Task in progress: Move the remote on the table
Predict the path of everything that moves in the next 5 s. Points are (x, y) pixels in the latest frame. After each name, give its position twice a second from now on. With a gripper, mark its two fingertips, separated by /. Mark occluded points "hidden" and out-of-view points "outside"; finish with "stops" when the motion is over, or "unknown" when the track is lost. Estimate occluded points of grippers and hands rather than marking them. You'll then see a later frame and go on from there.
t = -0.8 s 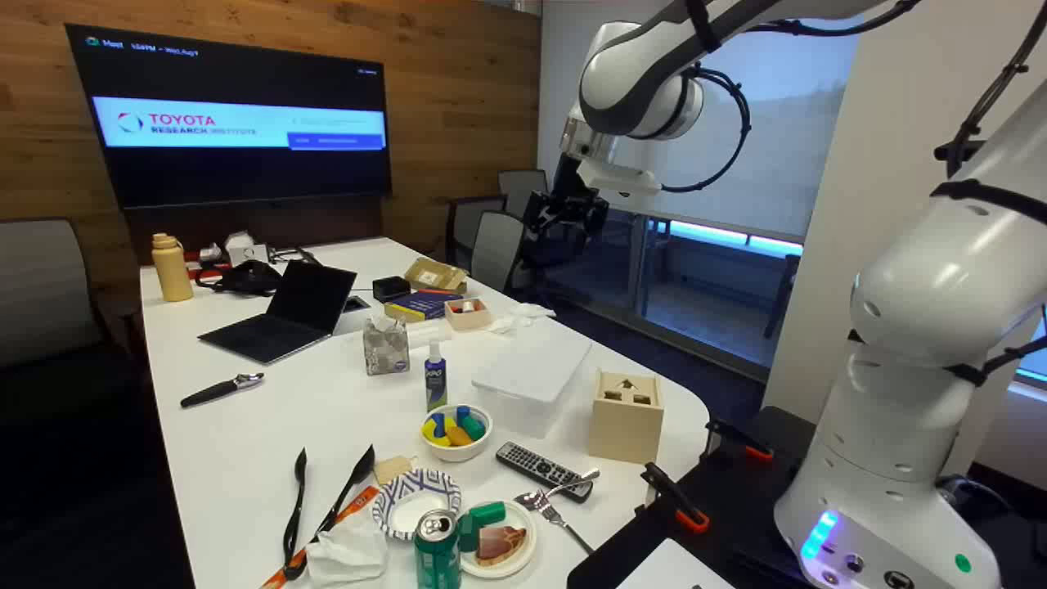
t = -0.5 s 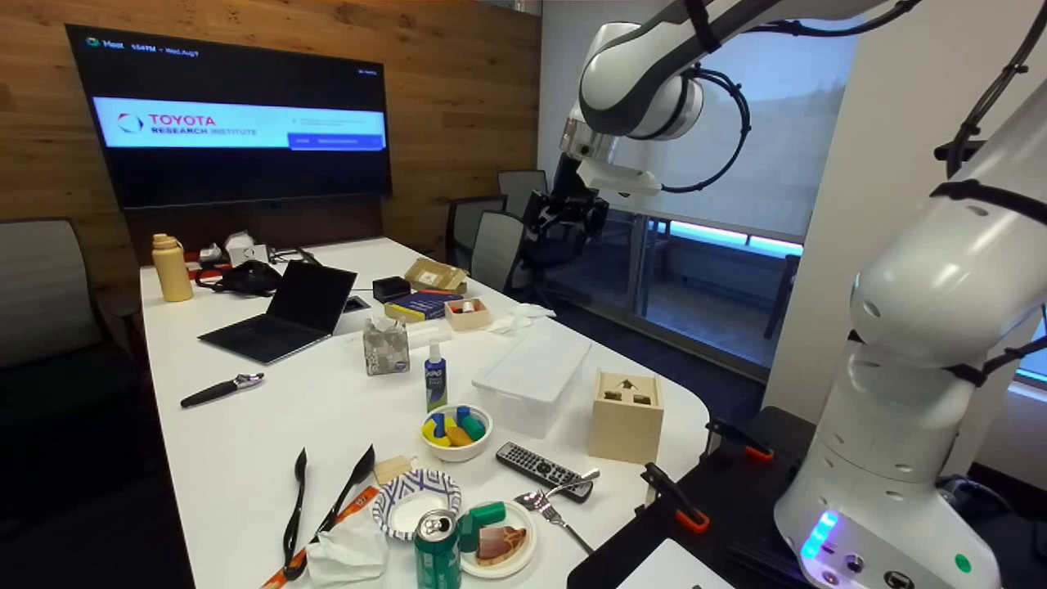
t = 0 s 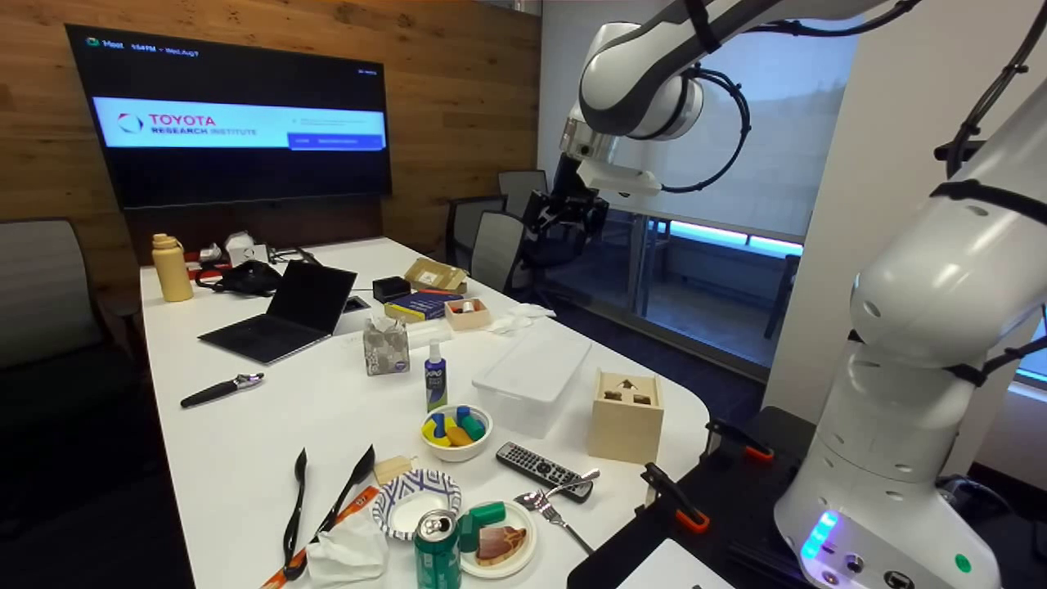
gripper: (573, 254)/(533, 252) (573, 254)/(533, 253) (580, 297)/(550, 307) (596, 395)/(583, 421) (599, 433)/(591, 467) (597, 443)/(585, 476) (597, 468)/(586, 503) (592, 469)/(579, 503) (590, 481)/(583, 502) (594, 480)/(586, 501) (584, 468)/(576, 488)

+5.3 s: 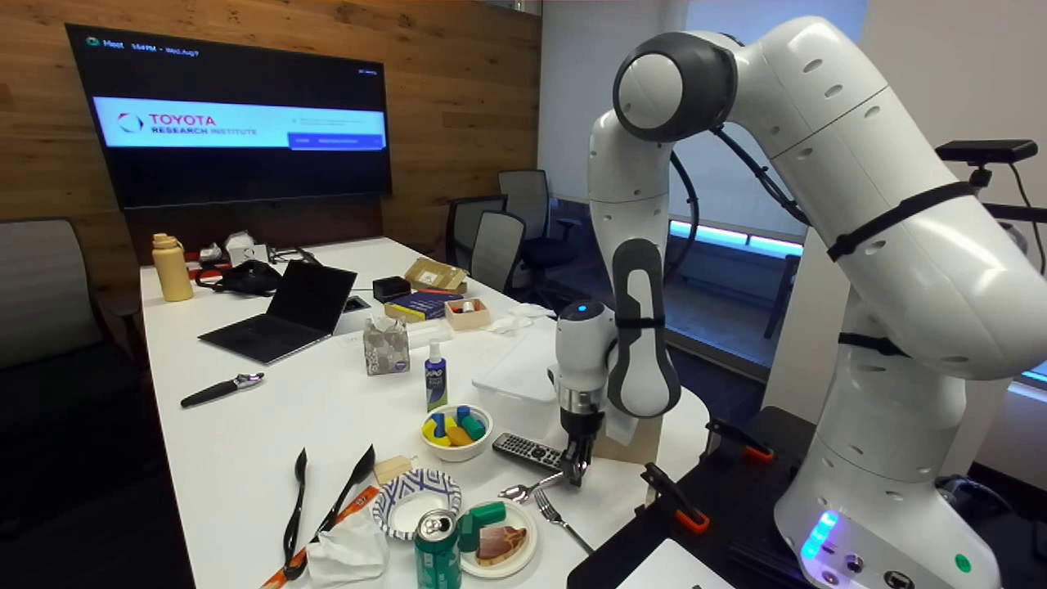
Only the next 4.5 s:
black remote control: (538, 456) (552, 447) (563, 448) (559, 452) (543, 445) stops
gripper: (583, 462)/(575, 482) (596, 451)/(588, 470) (609, 455)/(598, 473) (602, 462)/(589, 480) (581, 454)/(568, 469) (575, 451)/(563, 465) (570, 448)/(553, 470) (569, 450)/(552, 473) (582, 435)/(558, 465) unknown

